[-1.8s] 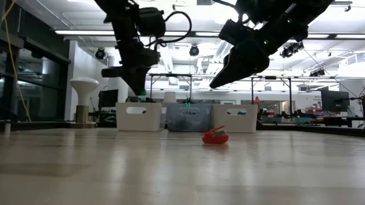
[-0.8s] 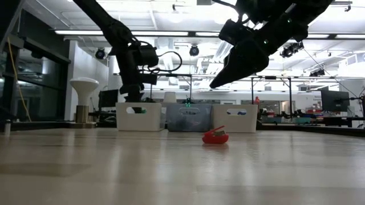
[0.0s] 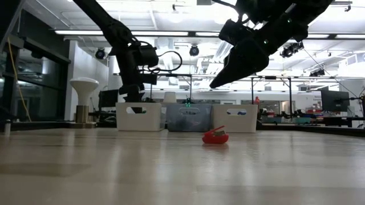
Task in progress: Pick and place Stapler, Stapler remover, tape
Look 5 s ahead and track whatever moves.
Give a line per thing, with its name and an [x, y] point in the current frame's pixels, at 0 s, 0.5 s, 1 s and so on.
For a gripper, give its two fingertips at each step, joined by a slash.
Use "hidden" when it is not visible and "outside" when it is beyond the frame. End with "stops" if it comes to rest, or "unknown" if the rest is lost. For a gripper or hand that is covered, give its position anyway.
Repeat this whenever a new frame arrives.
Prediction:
red mini stapler: [215, 137] [215, 137] [215, 137] [215, 137] [215, 137] [215, 137] [214, 137] [192, 114] [173, 91] [161, 70] [149, 48]
robot's left gripper: [140, 115]/[138, 116] [142, 97]/[140, 99] [139, 85]/[134, 87] [135, 82]/[128, 85] [130, 83]/[122, 85] [129, 83]/[121, 86] [128, 84]/[120, 86] [114, 82]/[105, 83] [109, 75]/[102, 78] [142, 55]/[134, 56] [147, 45]/[140, 46]
robot's right gripper: [211, 86]/[210, 86] [213, 86]/[211, 88] [224, 86]/[219, 91] [234, 121]/[230, 121] [226, 135]/[223, 133] [217, 143]/[217, 141] [216, 142]/[216, 140] [212, 136]/[212, 136] [167, 87]/[167, 88] [150, 57]/[151, 57] [149, 50]/[150, 50]

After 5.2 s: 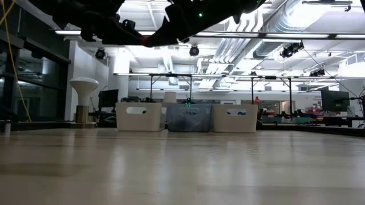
red mini stapler: [145, 42] [144, 40] [145, 41] [145, 47] [145, 54] [144, 60] [140, 81] [135, 100] hidden hidden hidden
robot's left gripper: [148, 43]/[141, 43] [148, 43]/[142, 43] [148, 43]/[142, 43] [146, 44]/[144, 44] [146, 44]/[144, 44] [143, 58]/[142, 59] [137, 79]/[137, 80] [133, 102]/[133, 102] [132, 107]/[132, 107] [135, 100]/[134, 99] [120, 88]/[117, 89]
robot's right gripper: [146, 45]/[147, 45] [145, 42]/[147, 43] [146, 44]/[148, 44] [147, 44]/[148, 44] [147, 46]/[150, 45] [165, 60]/[169, 59] [179, 77]/[183, 75] [190, 85]/[193, 83] [195, 94]/[198, 91] [197, 96]/[199, 93] [210, 108]/[211, 106]

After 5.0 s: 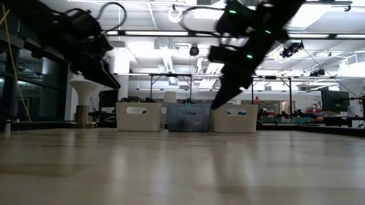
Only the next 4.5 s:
robot's left gripper: [120, 88]/[117, 89] [109, 66]/[103, 67] [102, 68]/[98, 70] [100, 60]/[96, 62] [100, 57]/[97, 61] [99, 56]/[96, 60] [99, 54]/[95, 58] [99, 57]/[95, 59] stops
robot's right gripper: [210, 108]/[211, 106] [242, 67]/[242, 72] [262, 69]/[260, 75] [266, 72]/[266, 76] [273, 77]/[273, 80] [276, 73]/[275, 77] [277, 72]/[275, 77] stops

